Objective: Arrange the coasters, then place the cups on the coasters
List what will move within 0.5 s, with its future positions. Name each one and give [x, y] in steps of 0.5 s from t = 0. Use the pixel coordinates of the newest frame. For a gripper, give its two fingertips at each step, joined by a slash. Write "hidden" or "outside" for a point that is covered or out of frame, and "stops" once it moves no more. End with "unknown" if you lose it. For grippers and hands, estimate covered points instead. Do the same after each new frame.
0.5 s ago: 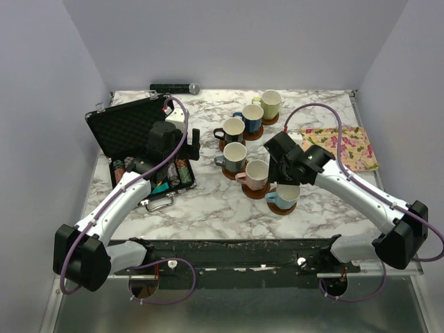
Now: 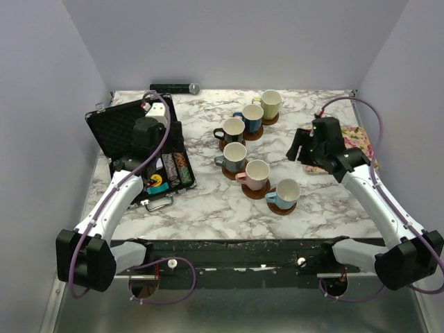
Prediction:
robot's left gripper: [160, 137]/[183, 138] [135, 135]/[159, 129]
robot's right gripper: [289, 153]/[306, 157] [319, 128]/[335, 133]

